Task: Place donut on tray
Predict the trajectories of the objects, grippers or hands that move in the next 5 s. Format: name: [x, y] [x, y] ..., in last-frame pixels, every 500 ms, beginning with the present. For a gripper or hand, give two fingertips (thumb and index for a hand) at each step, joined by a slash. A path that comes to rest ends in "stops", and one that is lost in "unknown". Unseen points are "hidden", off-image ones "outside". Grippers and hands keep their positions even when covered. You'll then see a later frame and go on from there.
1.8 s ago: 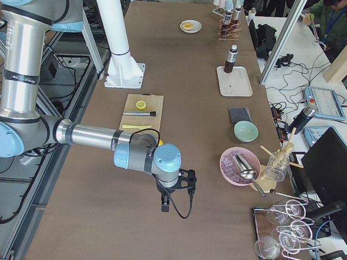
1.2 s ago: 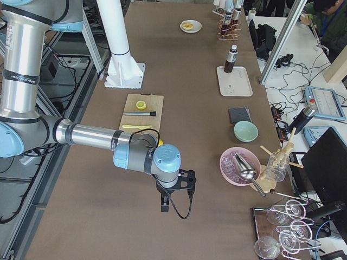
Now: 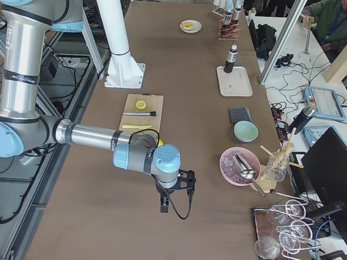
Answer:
human hand on the left: [310, 19]/[306, 23] [309, 21]/[306, 24] [308, 22]/[305, 25] [307, 23]/[304, 27] [308, 23]/[305, 27] [309, 23]/[306, 27] [308, 23]/[305, 27] [308, 23]/[305, 27] [308, 24]/[304, 27] [307, 24]/[303, 28] [304, 24]/[301, 29]
robot's left gripper: outside outside outside outside outside/[201, 0] [203, 9]/[201, 13] [200, 15]/[197, 19] [196, 19]/[194, 21] [194, 20]/[193, 21] [193, 21]/[193, 21] [196, 21]/[196, 21]
robot's right gripper: [166, 187]/[165, 208] [165, 188]/[164, 208] [165, 188]/[163, 209] [165, 188]/[163, 209] [167, 187]/[165, 207] [169, 181]/[168, 201] [170, 171]/[170, 191] [170, 170]/[170, 190] [169, 170]/[170, 190] [169, 170]/[170, 190] [171, 167]/[172, 186]

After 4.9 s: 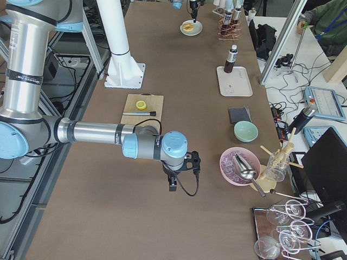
white plate: [191, 28] [197, 32] [198, 39] [194, 49] [189, 61] [182, 73] [177, 83] [178, 86] stops
golden donut: [188, 27] [193, 31] [193, 39] [190, 49] [185, 60] [178, 73] [173, 82] hidden hidden hidden hidden
robot's left gripper: [195, 21]/[195, 21] [201, 24]/[201, 24] [199, 31]/[199, 31] [195, 42]/[195, 42] [188, 55]/[188, 56] [179, 69]/[179, 69] [176, 76]/[176, 76] stops
robot's right gripper: [171, 167]/[172, 187] [173, 160]/[176, 178] [182, 143]/[186, 159] [186, 132]/[193, 147] [186, 123]/[192, 138] [185, 109]/[188, 123] [182, 92]/[183, 105] [180, 90]/[179, 103] [177, 92]/[176, 104] [175, 98]/[175, 99] [175, 97]/[175, 97]

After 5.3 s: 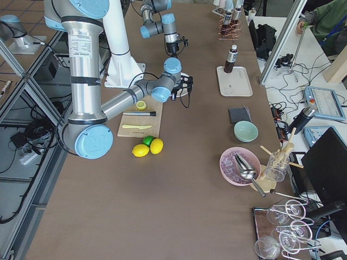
white plate: [178, 83] [192, 82] [206, 80] [219, 79] [231, 79] [238, 80] stops
golden donut: hidden hidden hidden [217, 77] [228, 78] [236, 78] stops
robot's left gripper: [177, 69]/[177, 72] [182, 53]/[181, 56] [188, 43]/[186, 45] [192, 36]/[189, 39] [192, 36]/[190, 38] [193, 35]/[191, 38] [194, 34]/[192, 37] [195, 29]/[193, 32] [202, 11]/[199, 14] outside/[201, 1] outside
robot's right gripper: [175, 97]/[175, 97] [177, 100]/[177, 100] [194, 94]/[194, 95] [215, 87]/[215, 87] [229, 85]/[229, 86] [233, 86]/[233, 86] [233, 74]/[231, 79] [225, 76]/[223, 86] [217, 97]/[218, 109] [198, 143]/[202, 158] [187, 175]/[190, 194]

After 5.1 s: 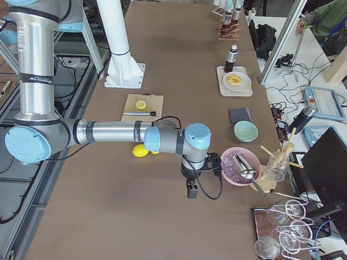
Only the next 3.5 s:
robot's right gripper: [186, 177]/[190, 196] [185, 178]/[188, 198] [185, 179]/[188, 198] [185, 179]/[188, 199] [185, 181]/[187, 201] [183, 183]/[186, 203] stops

